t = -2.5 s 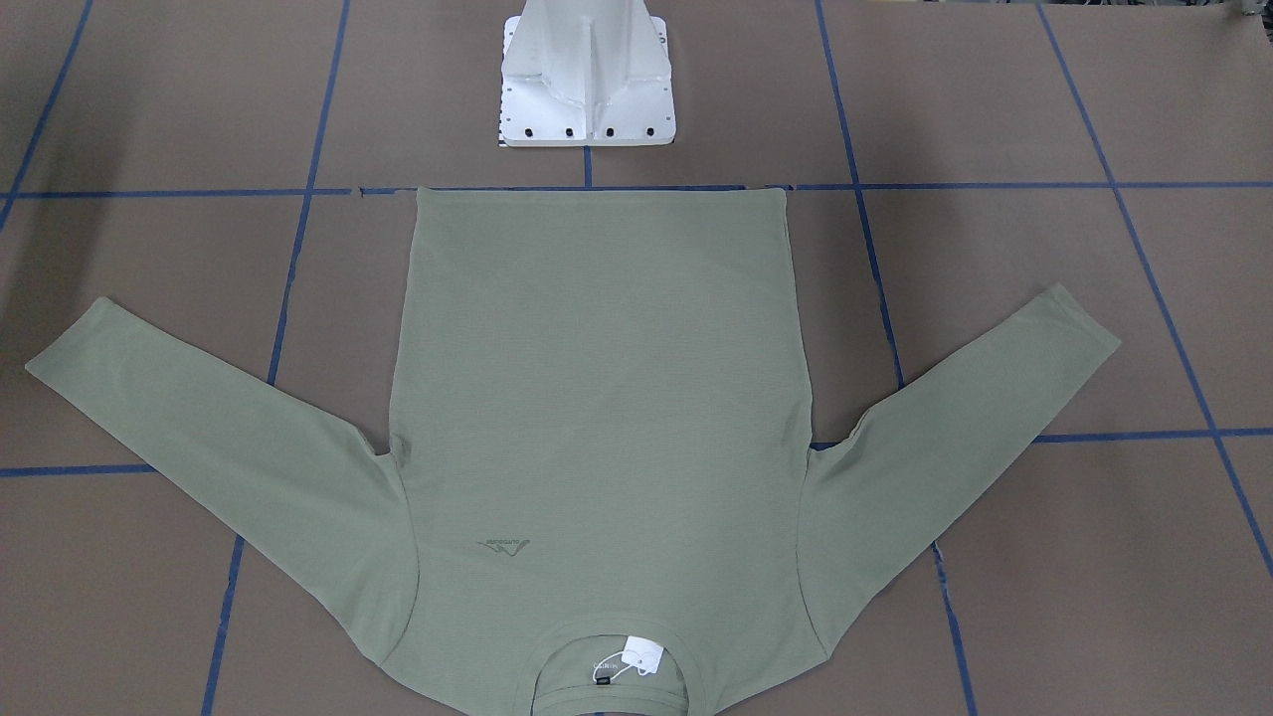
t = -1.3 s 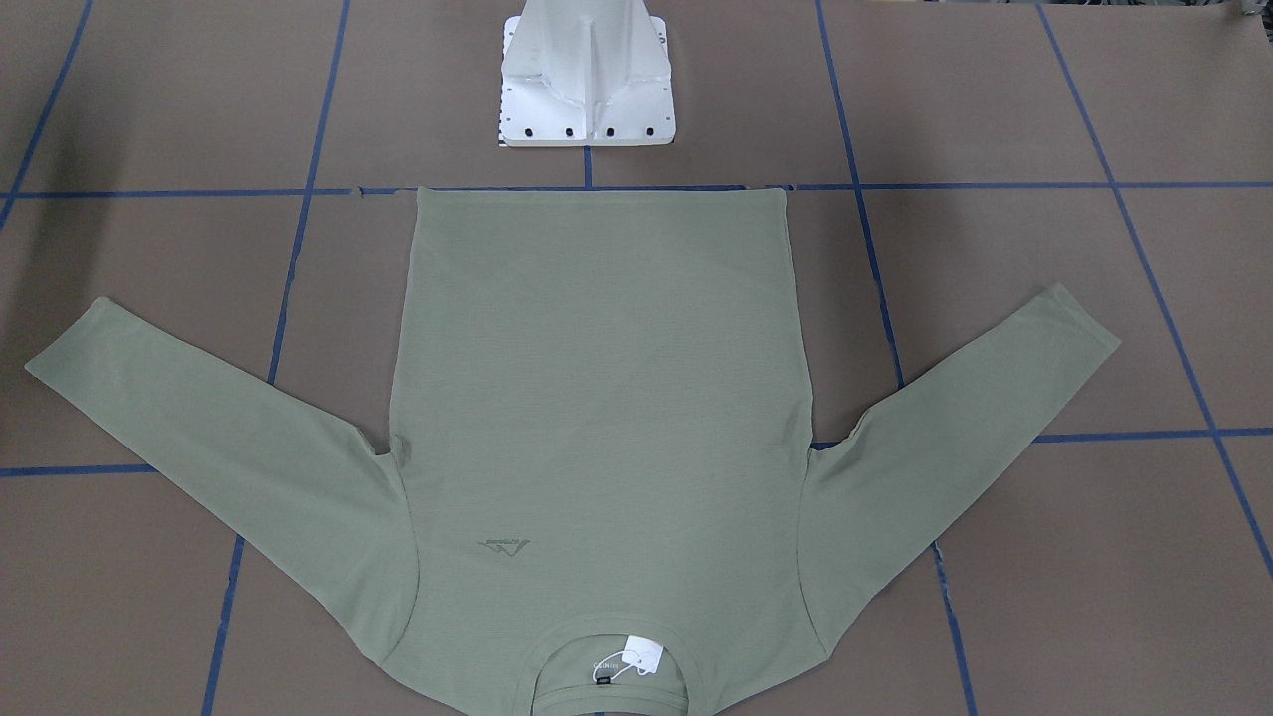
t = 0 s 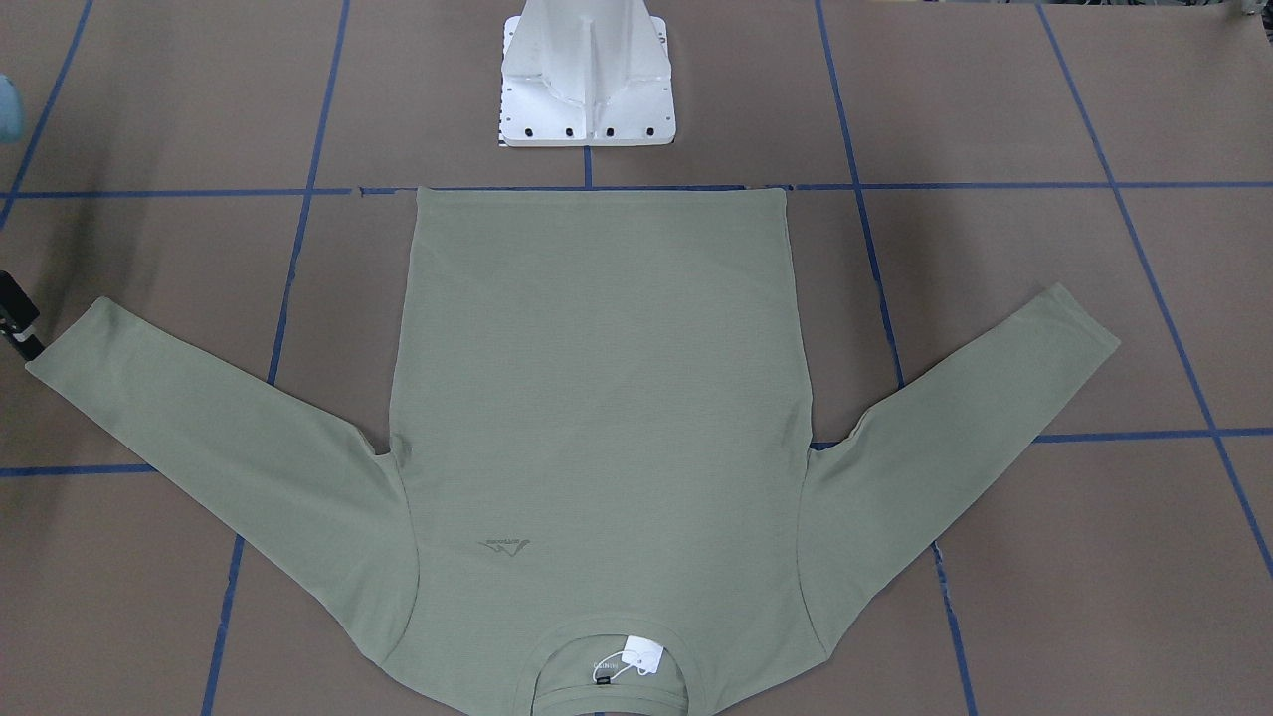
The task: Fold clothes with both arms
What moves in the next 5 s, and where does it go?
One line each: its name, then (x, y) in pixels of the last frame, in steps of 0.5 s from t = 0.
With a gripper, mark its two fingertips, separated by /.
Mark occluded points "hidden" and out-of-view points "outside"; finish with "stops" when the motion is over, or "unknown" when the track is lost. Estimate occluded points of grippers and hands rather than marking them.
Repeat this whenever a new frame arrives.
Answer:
green long-sleeve shirt: (595, 455) (595, 455) (595, 455) (595, 455) (595, 455) (595, 455) (597, 456) (602, 457) (608, 457) (625, 459) (635, 459)
robot's right gripper: (42, 360)/outside (50, 367)/(3, 366) (59, 366)/(15, 365) (56, 368)/(18, 367) (54, 369)/(22, 368) (45, 371)/(37, 370) (44, 361)/(42, 360) (90, 337)/(88, 337) (261, 354)/(258, 353) (566, 442)/(564, 441) (701, 437)/(699, 437)

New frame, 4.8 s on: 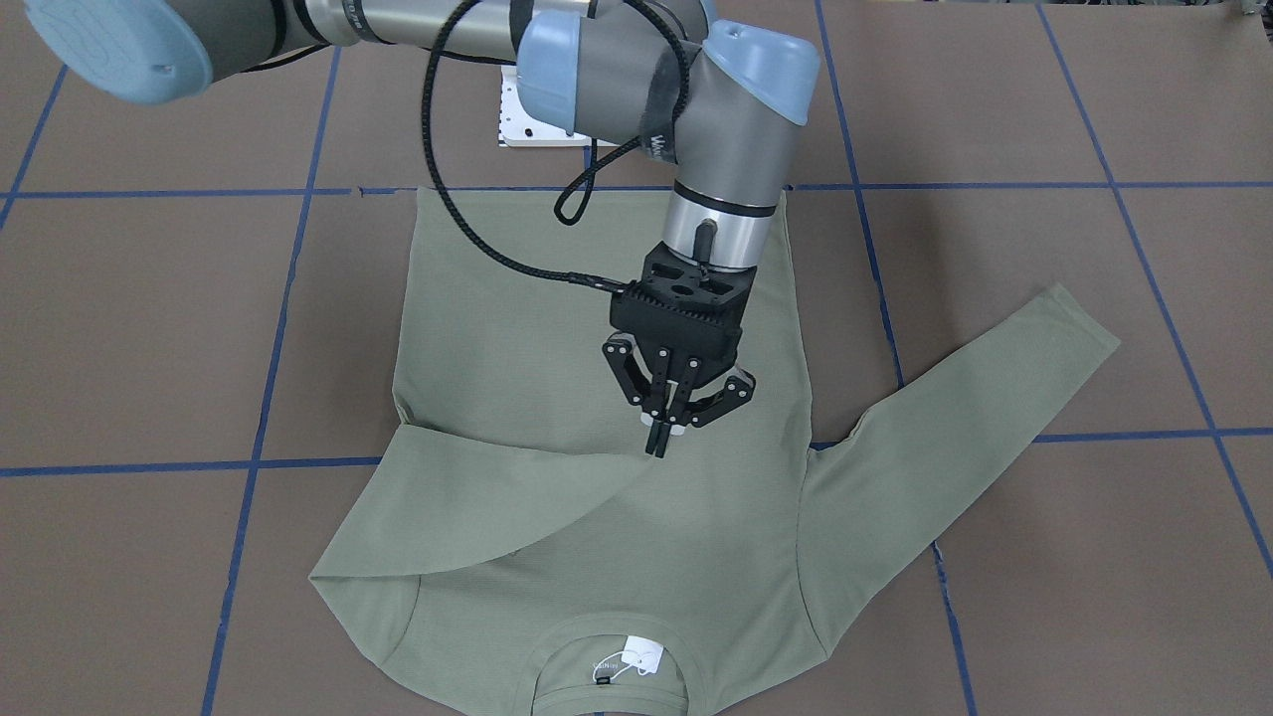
robot's left gripper: outside outside outside outside outside/(1250, 312) (1149, 341)/(1079, 304) (1102, 318)/(1039, 287) (1093, 311)/(1034, 282) (1084, 311)/(1041, 291) stops
robot's right gripper: (656, 455)/(653, 454) (747, 423)/(744, 422) (782, 432)/(767, 428) (806, 462)/(723, 443) (627, 497)/(526, 486) (269, 490)/(157, 501) (31, 398)/outside (10, 378)/outside stops

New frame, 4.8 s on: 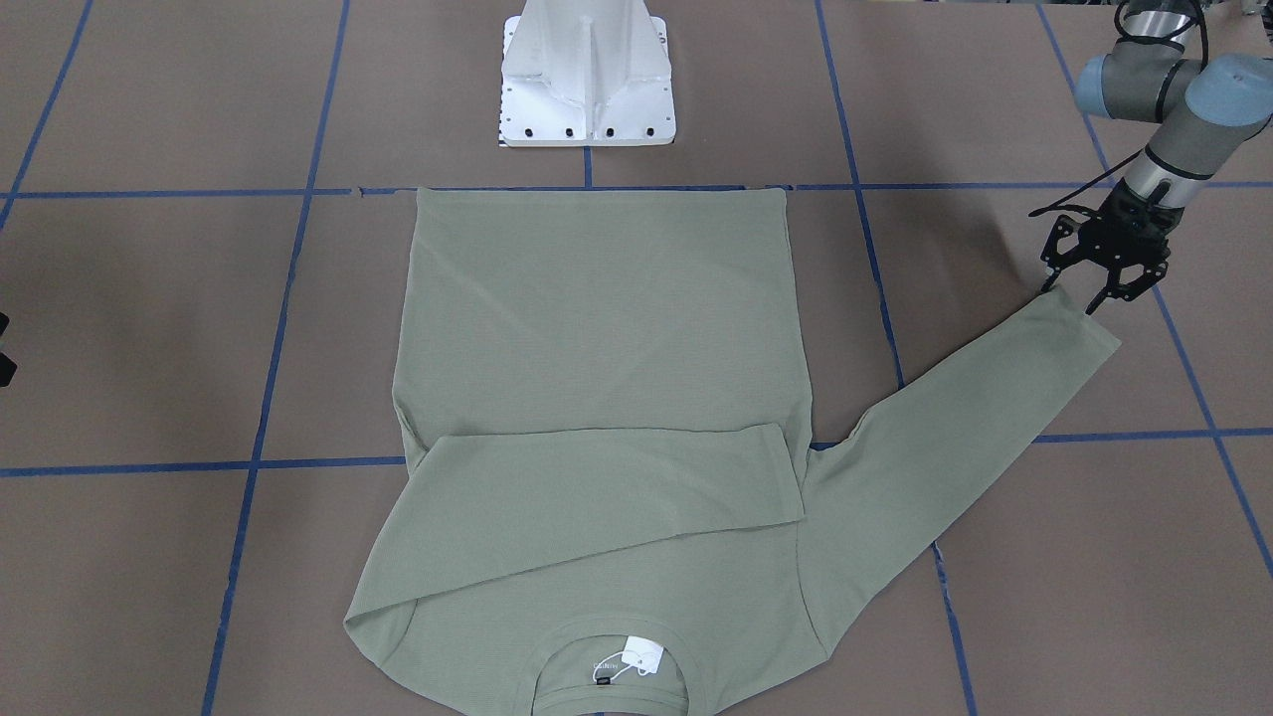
green long-sleeve shirt: (636, 459) (636, 459) (633, 461) (622, 463) (608, 465) (604, 464) stops
robot's left gripper: (1085, 312)/(1044, 291) (1063, 306)/(1054, 302) (1028, 317)/(1027, 316) (954, 414)/(952, 413) (782, 465)/(780, 464) (583, 495)/(581, 494) (469, 422)/(468, 421) (437, 393)/(429, 386) (527, 444)/(470, 401) (741, 479)/(671, 425) (978, 486)/(900, 425)
robot's right gripper: (6, 380)/outside (6, 379)/outside (5, 379)/outside outside outside outside outside outside (40, 376)/outside (283, 389)/(183, 424) (492, 424)/(409, 448)

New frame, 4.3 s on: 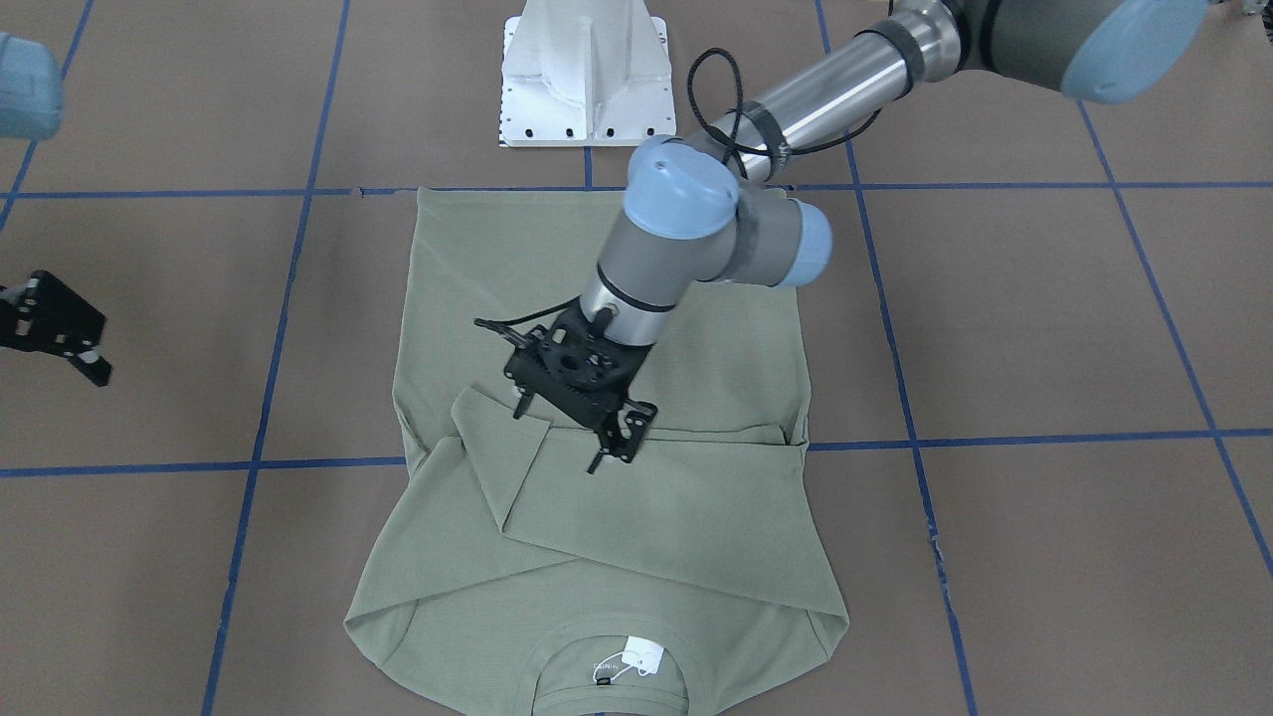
robot's left gripper: (664, 476)/(597, 425) (912, 487)/(836, 430) (1030, 480)/(951, 418) stops
robot's right gripper: (196, 385)/(93, 417) (436, 410)/(346, 438) (541, 424)/(471, 442) (568, 423)/(508, 437) (564, 428)/(517, 439) (559, 431)/(518, 439) (546, 434)/(526, 438) (537, 436)/(535, 436) (494, 458)/(492, 458) (419, 482)/(417, 483) (403, 489)/(399, 490)

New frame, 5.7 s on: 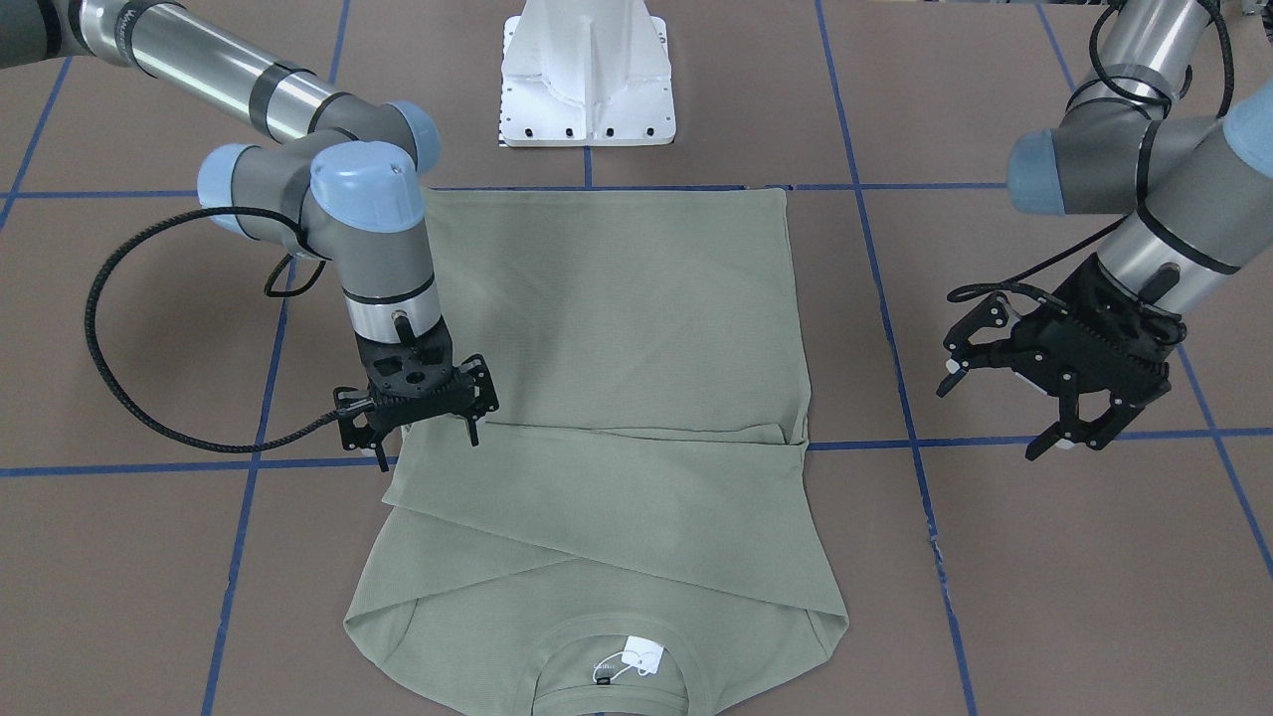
robot's left gripper: (1011, 424)/(931, 370) (950, 295)/(878, 259) (902, 253)/(842, 232) (831, 236)/(782, 221) (806, 212)/(760, 201) (798, 192)/(760, 189) (791, 190)/(760, 188) (789, 196)/(758, 195) (781, 196)/(755, 195) (775, 196)/(758, 196) (764, 194)/(763, 194)
robot's right gripper: (467, 414)/(385, 438) (422, 310)/(342, 327) (409, 261)/(340, 265) (373, 252)/(314, 243) (409, 224)/(355, 216) (431, 200)/(386, 191) (437, 193)/(392, 185) (437, 193)/(391, 185) (437, 194)/(391, 185) (437, 192)/(392, 183) (435, 184)/(398, 173)

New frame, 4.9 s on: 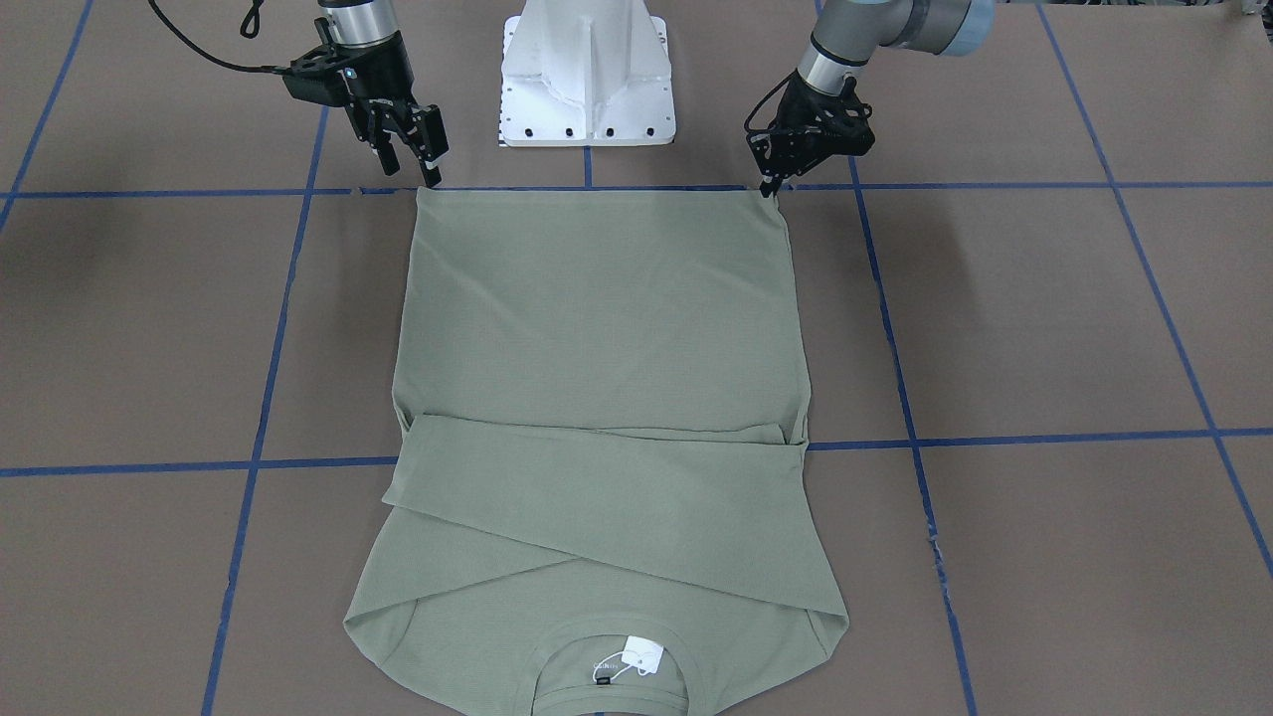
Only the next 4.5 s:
green long-sleeve shirt: (599, 461) (599, 461) (599, 461) (598, 461) (597, 461) (596, 461) (595, 461) (596, 421) (597, 348) (599, 278)
robot's left gripper: (766, 196)/(765, 196) (756, 184)/(755, 184) (755, 181)/(754, 181) (753, 177)/(752, 177) (749, 171)/(747, 171) (746, 167)/(744, 167) (743, 163)/(741, 163) (740, 159)/(739, 159) (735, 90)/(734, 90) outside
robot's right gripper: (435, 187)/(396, 176) (441, 174)/(408, 162) (442, 179)/(409, 168) (441, 190)/(409, 180) (438, 198)/(406, 188) (443, 203)/(413, 195) (442, 208)/(420, 202) (424, 207)/(421, 206) (400, 135)/(400, 135) (388, 34)/(387, 33)

